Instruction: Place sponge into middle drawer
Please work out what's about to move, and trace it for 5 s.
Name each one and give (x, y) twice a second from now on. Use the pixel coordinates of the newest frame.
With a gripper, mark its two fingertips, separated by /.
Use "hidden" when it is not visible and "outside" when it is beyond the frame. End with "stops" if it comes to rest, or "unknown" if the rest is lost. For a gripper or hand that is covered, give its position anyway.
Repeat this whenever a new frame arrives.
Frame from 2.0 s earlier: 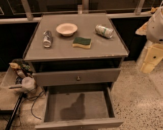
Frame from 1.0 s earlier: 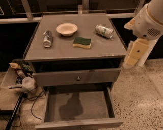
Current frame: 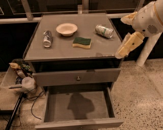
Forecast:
robot gripper: (118, 57)/(121, 20) (109, 55)/(110, 18) (100, 52)/(103, 18) (94, 51)/(97, 19) (88, 50)/(90, 21) (83, 48)/(86, 21) (81, 47)/(84, 23) (81, 48)/(84, 25) (80, 49)/(84, 27) (81, 52)/(85, 31) (81, 53)/(86, 32)

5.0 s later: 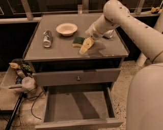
green and yellow sponge: (82, 43) (81, 43) (81, 44) (81, 44) (81, 44) (82, 43) (85, 44) (87, 50) (88, 58) (89, 68) (88, 76)
robot gripper: (81, 53)/(86, 32) (81, 51)/(83, 37) (81, 50)/(82, 39) (81, 49)/(82, 39) (81, 49)/(81, 40) (82, 48)/(83, 38) (85, 49)/(86, 39) (87, 56)/(89, 44) (88, 65)/(90, 52) (87, 74)/(90, 62) (86, 82)/(89, 70)

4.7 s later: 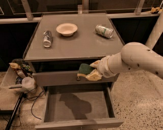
green and yellow sponge: (89, 72) (87, 78) (86, 85) (86, 93) (86, 98) (87, 101) (88, 99) (88, 98) (87, 97) (87, 96) (87, 99)
robot gripper: (87, 78)/(90, 66) (86, 84)/(89, 73) (85, 90)/(88, 80) (85, 98)/(88, 88) (85, 103)/(88, 93) (85, 106)/(89, 96) (86, 105)/(90, 95) (87, 103)/(91, 94) (86, 102)/(90, 92) (85, 101)/(89, 92) (86, 104)/(89, 94)

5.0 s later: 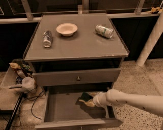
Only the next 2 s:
green and yellow sponge: (87, 99) (87, 101) (87, 102) (86, 103) (86, 104)
robot gripper: (86, 104)/(89, 94) (86, 106)/(89, 97) (85, 107)/(89, 98) (85, 107)/(88, 98) (84, 108)/(88, 99)

